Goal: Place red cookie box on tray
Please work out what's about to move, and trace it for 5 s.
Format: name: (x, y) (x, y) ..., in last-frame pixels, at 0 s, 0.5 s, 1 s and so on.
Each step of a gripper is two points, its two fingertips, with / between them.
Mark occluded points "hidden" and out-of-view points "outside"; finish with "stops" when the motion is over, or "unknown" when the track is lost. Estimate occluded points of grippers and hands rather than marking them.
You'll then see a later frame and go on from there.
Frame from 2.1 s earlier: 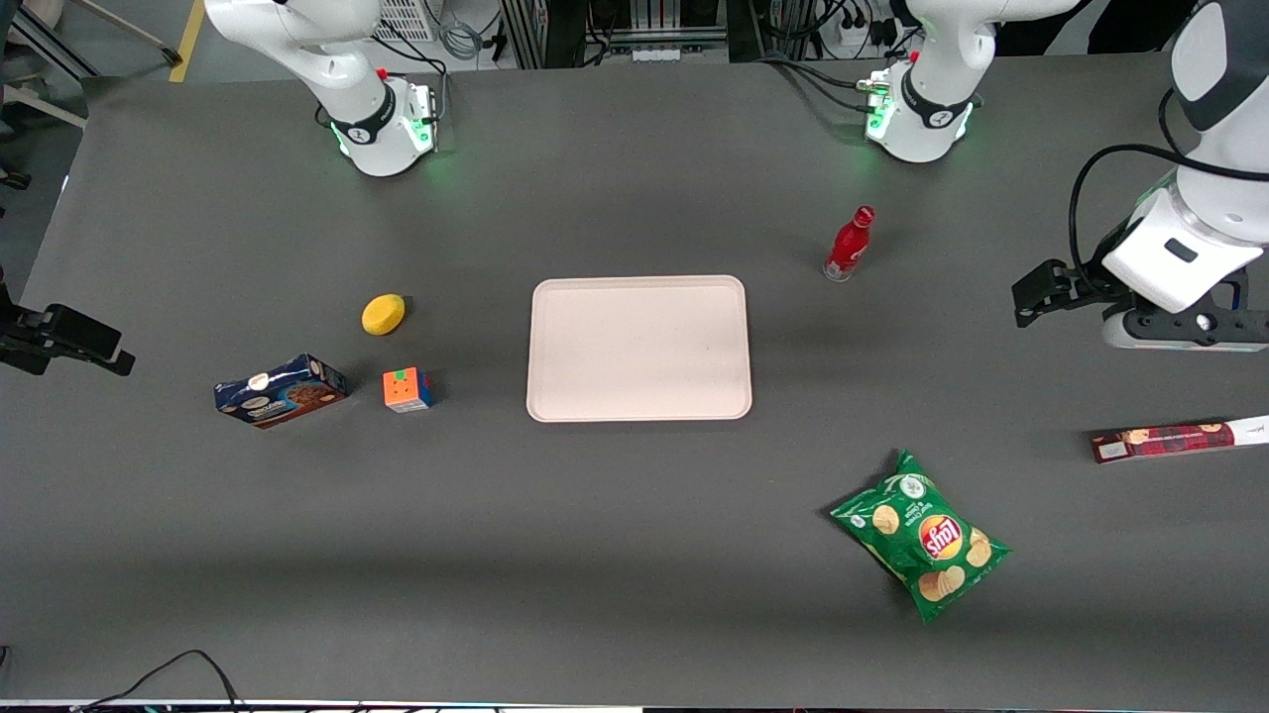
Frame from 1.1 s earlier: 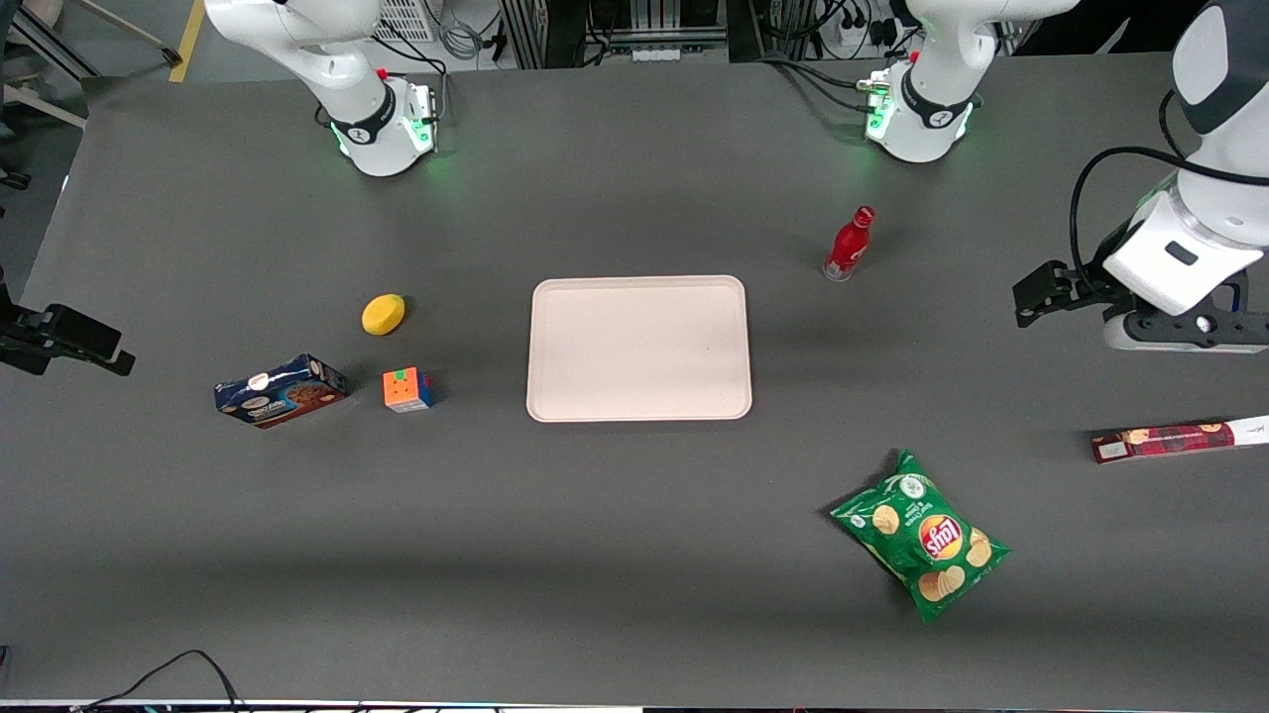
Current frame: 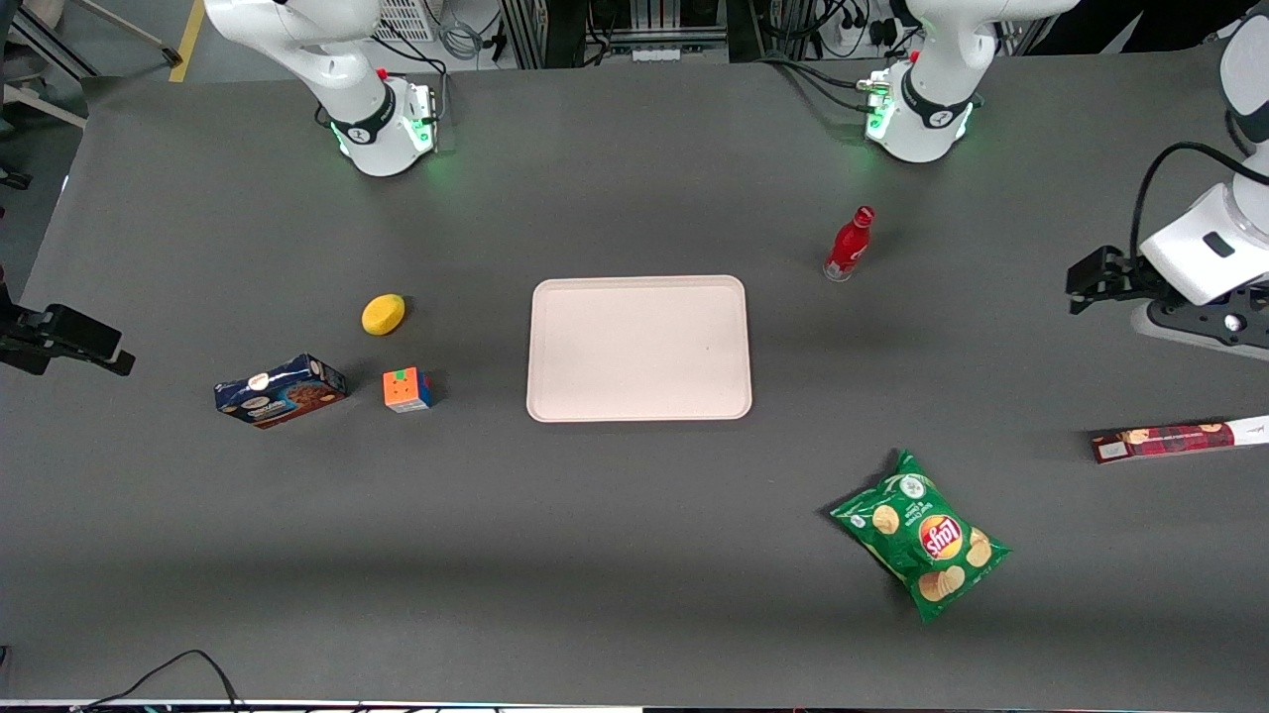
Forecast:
red cookie box: (1184, 438) (1184, 438) (1184, 438) (1184, 438) (1184, 438) (1184, 438) (1184, 438) (1184, 438) (1184, 436) (1185, 433) (1223, 452)
gripper: (1070, 309)/(1157, 325) (1127, 299)/(1206, 343) (1208, 330)/(1258, 394) (1227, 351)/(1253, 416) (1231, 364)/(1253, 425) (1228, 383)/(1253, 440) (1208, 401)/(1232, 457) (1199, 401)/(1224, 455) (1184, 401)/(1207, 452) (1181, 417)/(1193, 444) (1213, 449)/(1219, 462)

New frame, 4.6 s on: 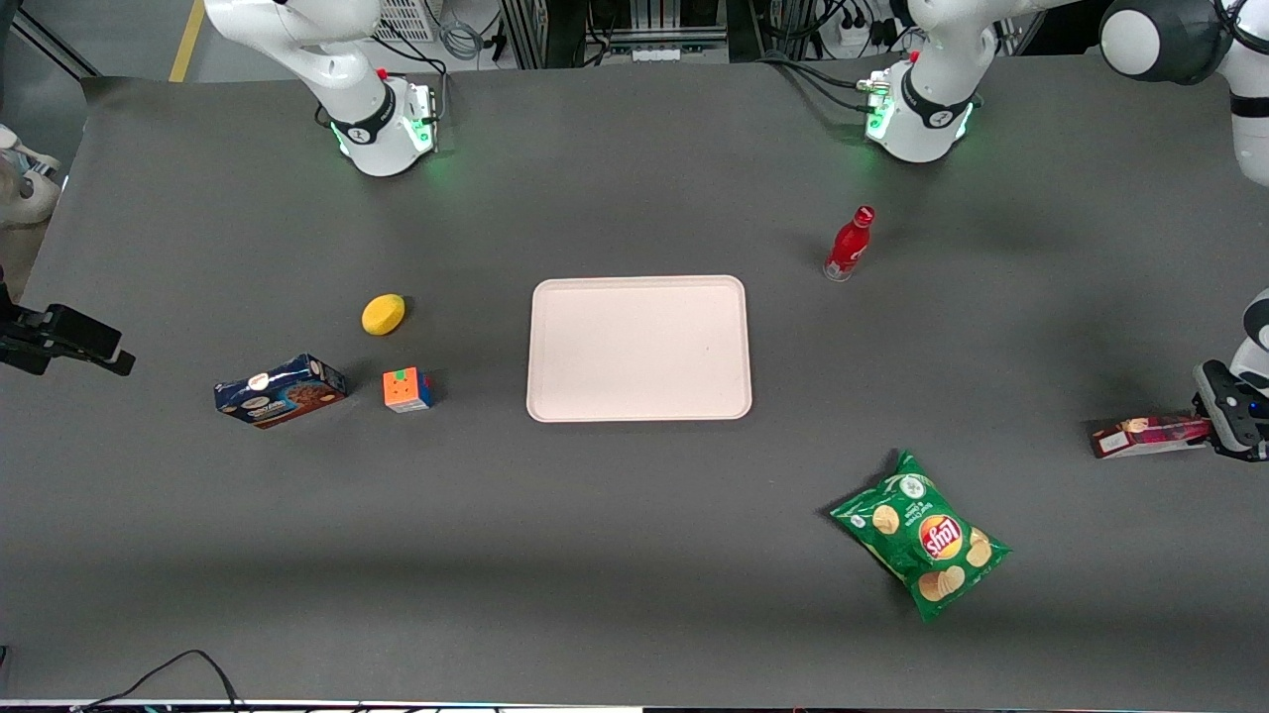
red cookie box: (1186, 432) (1238, 460) (1233, 468) (1212, 471) (1149, 465) (951, 430) (806, 379) (738, 350) (728, 345) (723, 334) (725, 330)
gripper: (1186, 425)/(1194, 442) (1246, 459)/(1254, 473) outside outside (1172, 451)/(1188, 464) (940, 421)/(956, 426) (781, 364)/(796, 364) (721, 339)/(734, 337) (717, 335)/(729, 334) (711, 326)/(723, 326) (718, 322)/(729, 321)

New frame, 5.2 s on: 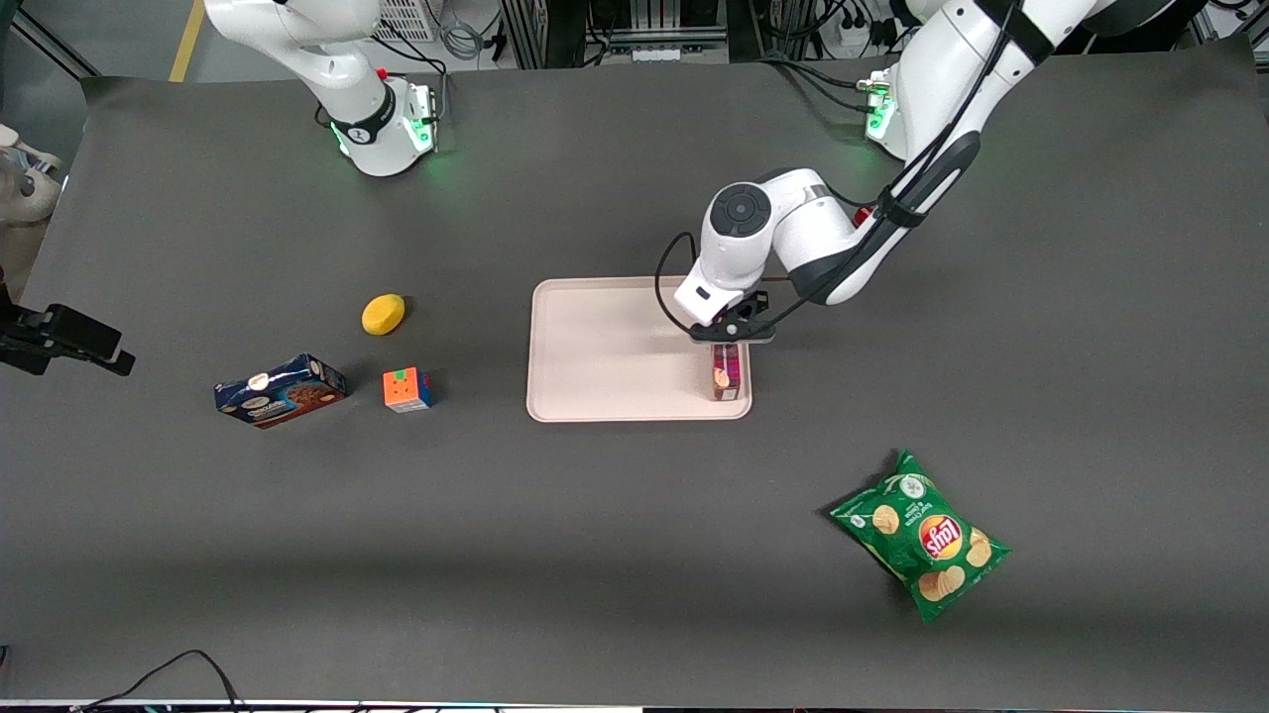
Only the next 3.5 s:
gripper: (717, 322)/(729, 322) (714, 327)/(727, 327) (705, 335)/(742, 335) (704, 348)/(758, 345) (734, 322)/(799, 322) (891, 289)/(976, 293) (997, 315)/(1079, 317) (1010, 309)/(1090, 310)

